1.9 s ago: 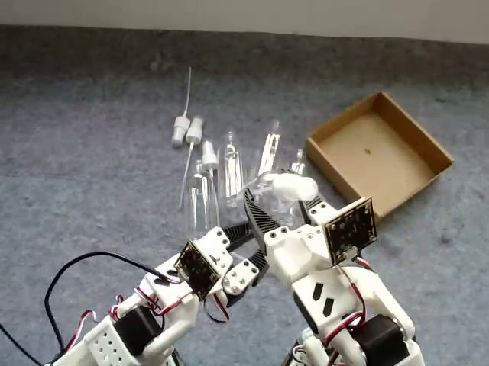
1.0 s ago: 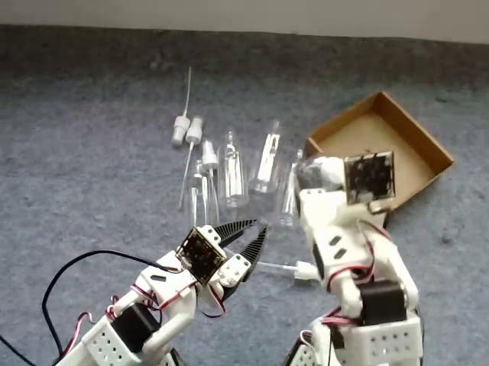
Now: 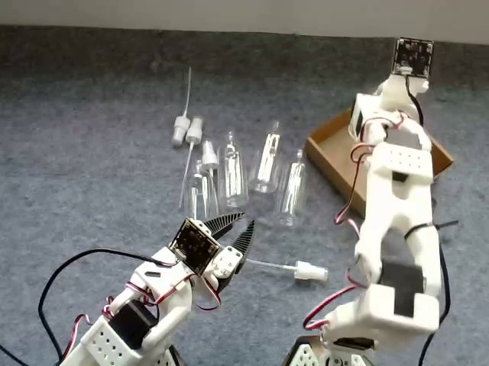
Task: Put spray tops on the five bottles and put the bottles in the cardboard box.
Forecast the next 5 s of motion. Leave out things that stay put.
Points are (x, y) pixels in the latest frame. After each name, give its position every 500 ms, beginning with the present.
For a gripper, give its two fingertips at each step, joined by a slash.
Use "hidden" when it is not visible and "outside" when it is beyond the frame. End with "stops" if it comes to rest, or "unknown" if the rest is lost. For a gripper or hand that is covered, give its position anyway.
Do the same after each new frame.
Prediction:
right gripper: (369, 103)/(406, 106) (375, 109)/(410, 114) (375, 110)/(409, 115) (372, 109)/(406, 112) (371, 110)/(406, 113) (371, 111)/(411, 115) (371, 112)/(416, 116) (371, 112)/(420, 116) (375, 109)/(424, 114) (381, 102)/(432, 108) (388, 90)/(441, 97)

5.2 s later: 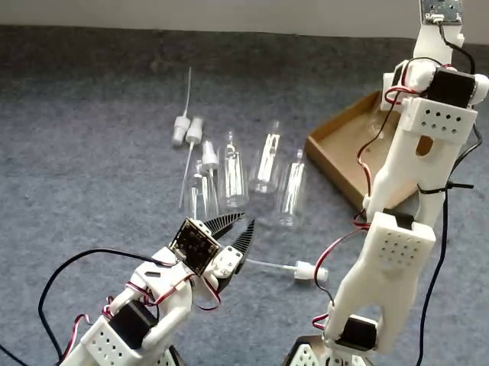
clear plastic bottle: (292, 190) (292, 190) (292, 190) (292, 190) (292, 190) (292, 190) (291, 190) (290, 192) (292, 197) (303, 211) (313, 222)
left gripper: (244, 213)/(254, 220) (242, 211)/(252, 218) (231, 203)/(241, 208) stops
right gripper: (391, 85)/(445, 92) (405, 60)/(461, 69) (418, 43)/(473, 53) (367, 99)/(420, 104) (317, 155)/(368, 154) (285, 193)/(333, 189) (281, 203)/(325, 200) (280, 210)/(319, 207) (284, 216)/(316, 208) (298, 229)/(324, 215) (309, 239)/(332, 219)

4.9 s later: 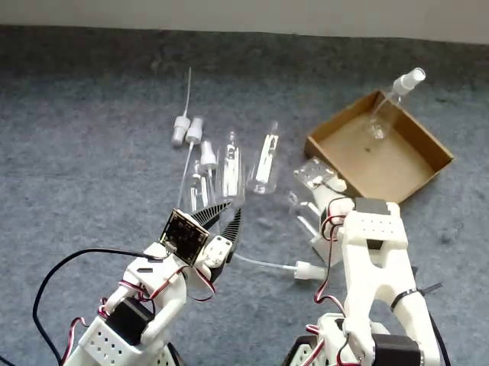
clear plastic bottle: (312, 223) (314, 221) (315, 223) (313, 224) (312, 225) (311, 225) hidden (336, 192) (347, 197) (358, 203) (397, 210)
left gripper: (231, 203)/(241, 208) (231, 203)/(241, 208) (231, 203)/(241, 208) (231, 203)/(241, 208) (231, 203)/(241, 208) (231, 203)/(241, 208) (231, 203)/(241, 208) (235, 207)/(245, 212) (224, 220)/(232, 227) (213, 233)/(219, 242) (227, 239)/(229, 251)
right gripper: (309, 240)/(331, 220) (306, 233)/(333, 212) (296, 224)/(331, 198) (296, 227)/(328, 203) (297, 230)/(324, 209) (299, 229)/(324, 209) (309, 211)/(337, 192) (318, 193)/(354, 185) (328, 195)/(365, 192) (338, 197)/(376, 198) (385, 197)/(419, 209)

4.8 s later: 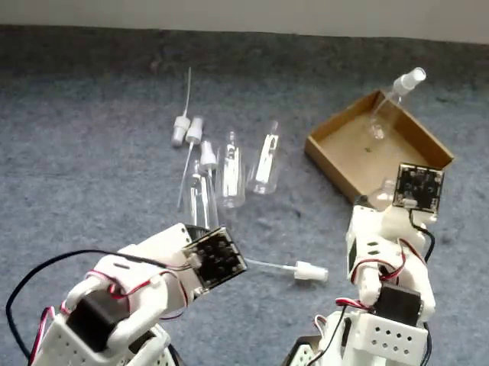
clear plastic bottle: (380, 205) (424, 218) (431, 228) (431, 228) (431, 228) (431, 228) (431, 228) (431, 228) (431, 228) (429, 227) (413, 218)
white spray top with tube: (287, 267) (287, 267) (287, 267) (287, 267) (287, 267) (287, 267) (293, 270) (296, 271) hidden hidden hidden
left gripper: (214, 233)/(217, 243) (247, 249)/(246, 262) (275, 256)/(272, 290) (285, 253)/(281, 295) (296, 261)/(292, 300) (302, 261)/(300, 300) (309, 263)/(307, 294) (312, 266)/(310, 287) (303, 268)/(302, 284) (292, 269)/(291, 285) (258, 265)/(259, 280)
right gripper: (362, 195)/(399, 202) (419, 201)/(450, 220) (428, 208)/(456, 230) (429, 207)/(457, 230) (429, 207)/(457, 230) (429, 207)/(457, 230) (429, 207)/(457, 230) (429, 207)/(457, 230) (429, 207)/(457, 230) (429, 206)/(457, 228) (408, 200)/(439, 218)

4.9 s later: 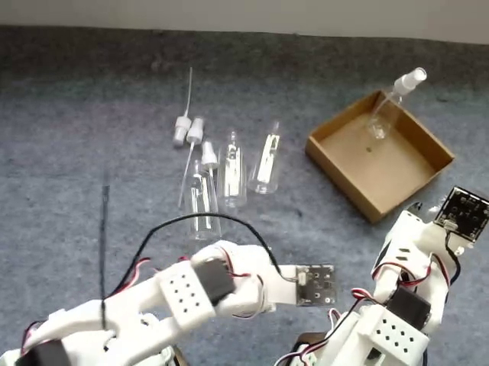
clear plastic bottle: (423, 222) (374, 204) (325, 194) (295, 196) (291, 200) (289, 204) stops
left gripper: (270, 271)/(270, 287) (209, 242)/(217, 254) (160, 225)/(173, 234) (137, 223)/(152, 230) (133, 222)/(147, 229) (136, 224)/(151, 231) (139, 226)/(153, 233) (140, 228)/(154, 235) stops
right gripper: (420, 203)/(450, 223) (362, 190)/(396, 198) (306, 184)/(344, 181) (275, 188)/(313, 181) (272, 193)/(309, 185) (270, 197)/(308, 189) stops

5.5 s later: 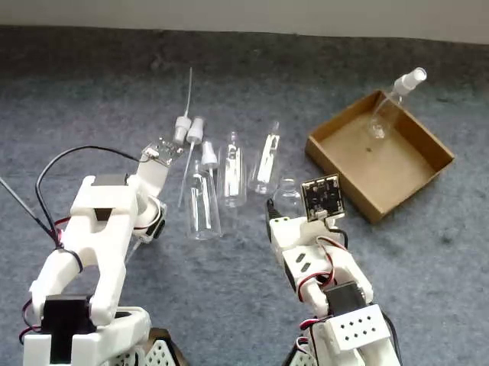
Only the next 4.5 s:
clear plastic bottle: (288, 206) (288, 206) (288, 206) (288, 206) (288, 206) (288, 206) (282, 207) (272, 206) (266, 202) (266, 200)
white spray top with tube: (138, 246) (140, 249) (140, 250) (140, 250) (141, 251) (140, 249) (133, 224) (164, 183) (203, 155) (232, 116)
left gripper: (141, 226)/(155, 233) (141, 232)/(156, 239) (142, 233)/(156, 240) (142, 234)/(157, 241) (142, 236)/(157, 243) (141, 234)/(156, 241) (135, 208)/(150, 215) (169, 167)/(185, 176) (210, 136)/(228, 145) (232, 94)/(253, 98)
right gripper: (270, 199)/(306, 191) (270, 199)/(306, 191) (270, 199)/(306, 191) (270, 199)/(306, 191) (270, 199)/(306, 191) (270, 199)/(306, 191) (264, 201)/(300, 191) (253, 198)/(287, 187) (247, 193)/(281, 181) (246, 189)/(279, 177)

